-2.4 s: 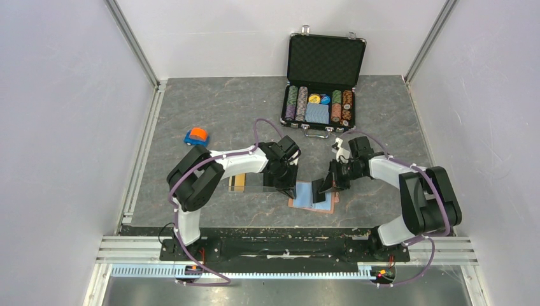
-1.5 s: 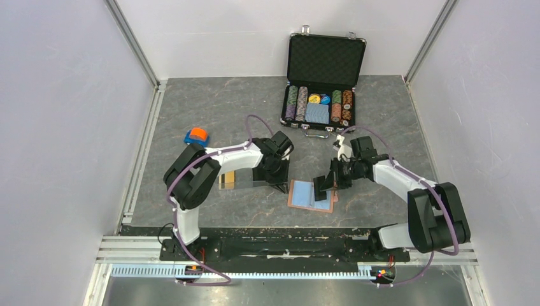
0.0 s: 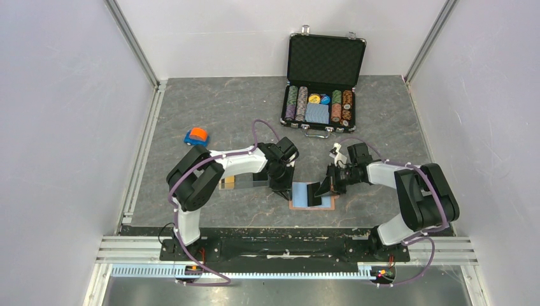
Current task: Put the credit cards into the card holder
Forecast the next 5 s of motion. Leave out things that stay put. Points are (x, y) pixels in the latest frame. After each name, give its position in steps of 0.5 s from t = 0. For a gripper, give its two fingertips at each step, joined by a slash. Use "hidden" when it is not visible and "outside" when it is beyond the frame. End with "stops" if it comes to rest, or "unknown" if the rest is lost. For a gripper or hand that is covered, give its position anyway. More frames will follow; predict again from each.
black credit card: (314, 194) (312, 194) (310, 193) (309, 193) (309, 196) (308, 196) (305, 196) (302, 196) stops
robot's right gripper: (315, 195)/(315, 195) (313, 194)/(313, 194) (309, 193)/(309, 193) (309, 193)/(309, 193) (309, 196)/(309, 196) (308, 195)/(308, 195) (305, 197)/(305, 197) (302, 196)/(304, 196) (302, 196)/(313, 196) (301, 197)/(312, 196) (303, 201)/(305, 201)

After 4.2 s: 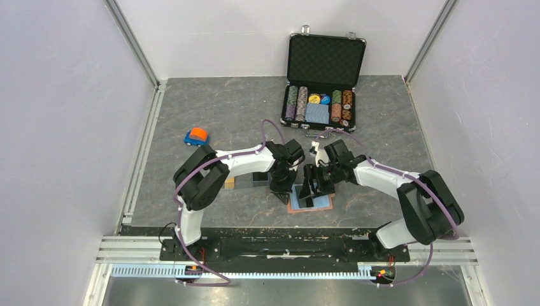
robot's left gripper: (287, 203)/(287, 203) (287, 203)/(287, 203) (287, 202)/(287, 202) (284, 177)/(299, 181) (262, 166)/(281, 165) (243, 173)/(259, 168) (250, 177)/(257, 175) (256, 175)/(256, 175) (257, 174)/(257, 174) (256, 177)/(259, 177) (250, 163)/(259, 161)
robot's right gripper: (301, 197)/(313, 196) (302, 198)/(308, 198) (304, 201)/(307, 201) (301, 188)/(309, 187) (295, 178)/(307, 177) (282, 179)/(292, 178) (269, 176)/(278, 175) (268, 175)/(270, 175) (269, 176)/(271, 176) (269, 176)/(271, 176) (269, 171)/(273, 170)

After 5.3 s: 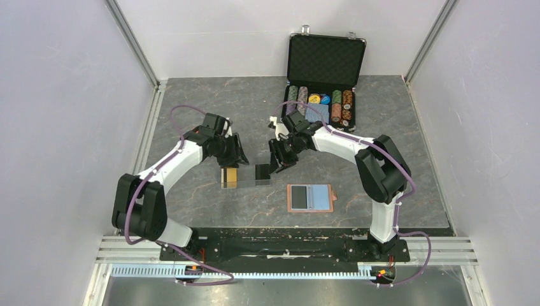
brown card holder with blue sleeves: (310, 199) (310, 199) (310, 199) (317, 202) (327, 205) stops
black credit card: (299, 197) (299, 197) (299, 197) (306, 199) (316, 202) stops
gold credit card: (229, 177) (229, 177) (234, 176) (252, 175) (270, 173) (272, 172) stops
clear plastic card tray: (246, 174) (246, 174) (251, 174) (269, 173) (287, 171) (290, 169) stops
robot's left gripper: (239, 166)/(248, 163) (211, 174)/(221, 172) (220, 179)/(222, 179) (242, 179)/(242, 179) (262, 176)/(262, 176) (263, 178)/(267, 177) (266, 176)/(266, 176) stops
robot's right gripper: (270, 172)/(276, 171) (271, 171)/(277, 170) (271, 167)/(277, 165) (272, 165)/(278, 163) (277, 169)/(284, 167) (279, 172)/(288, 169) (280, 176)/(286, 174) (280, 175)/(280, 175) stops

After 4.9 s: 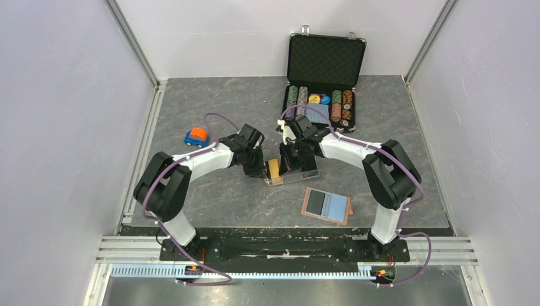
robot's left gripper: (267, 176)/(267, 176) (267, 176)/(267, 176) (260, 177)/(260, 177) (261, 175)/(261, 175) (260, 175)/(262, 174) (262, 174)/(262, 174) (261, 174)/(261, 174) (261, 174)/(261, 174) (260, 174)/(260, 174) (260, 173)/(260, 173) (259, 168)/(265, 166)

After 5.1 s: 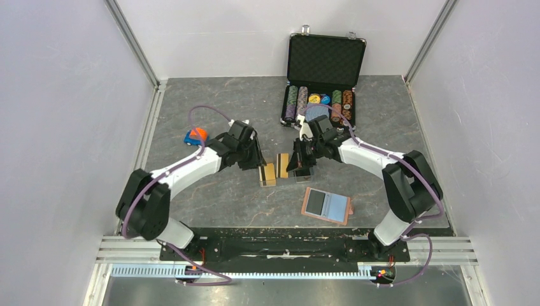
gold credit card: (283, 166) (284, 158) (286, 158) (288, 160) (288, 154) (288, 148) (288, 151) (288, 159) (288, 173) (280, 172) (280, 175)
clear plastic card tray: (285, 171) (285, 172) (285, 172) (285, 172) (285, 172) (285, 172) (285, 172) (285, 172) (284, 171) (279, 170) (260, 165)
robot's left gripper: (259, 166)/(265, 164) (270, 160)/(280, 157) (282, 159)/(286, 157) (285, 157)/(285, 157) (286, 153)/(286, 153) (286, 151)/(287, 151) (286, 152)/(286, 152) (287, 158)/(287, 158) (284, 173)/(284, 173) (278, 172)/(278, 172) (278, 176)/(278, 176)
robot's right gripper: (287, 170)/(287, 170) (290, 162)/(290, 162) (290, 163)/(290, 163) (294, 162)/(299, 163) (292, 162)/(294, 162) (291, 155)/(291, 155) (293, 159)/(293, 159) (299, 164)/(307, 164) (313, 183)/(326, 183) (289, 176)/(302, 176) (285, 167)/(297, 167)

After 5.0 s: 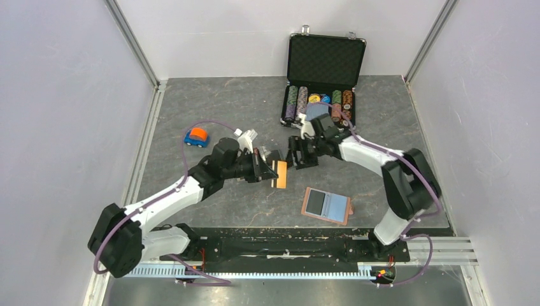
brown card holder with blue sleeves: (327, 205) (327, 205) (319, 205) (308, 203) (305, 202) (305, 202) (306, 202) (306, 203) (307, 202) (306, 203) (303, 204)
black credit card: (316, 202) (316, 202) (308, 201) (297, 199) (294, 199) (294, 199) (295, 199) (295, 199) (296, 199) (295, 199) (292, 199)
gold credit card: (279, 174) (313, 192) (315, 195) (308, 193) (302, 194) (302, 196) (304, 198) (306, 199) stops
robot's left gripper: (278, 175)/(278, 175) (310, 192)/(310, 192) (316, 195)/(316, 195) (304, 193)/(304, 193) (298, 196)/(298, 196) (300, 196)/(300, 196) (301, 198)/(301, 198) (304, 200)/(304, 200) (310, 200)/(310, 200) (306, 202)/(314, 200) (304, 204)/(315, 205)
robot's right gripper: (284, 167)/(296, 167) (338, 184)/(355, 187) (337, 206)/(346, 209) (324, 199)/(331, 201) (325, 197)/(334, 199) (325, 198)/(333, 200) stops

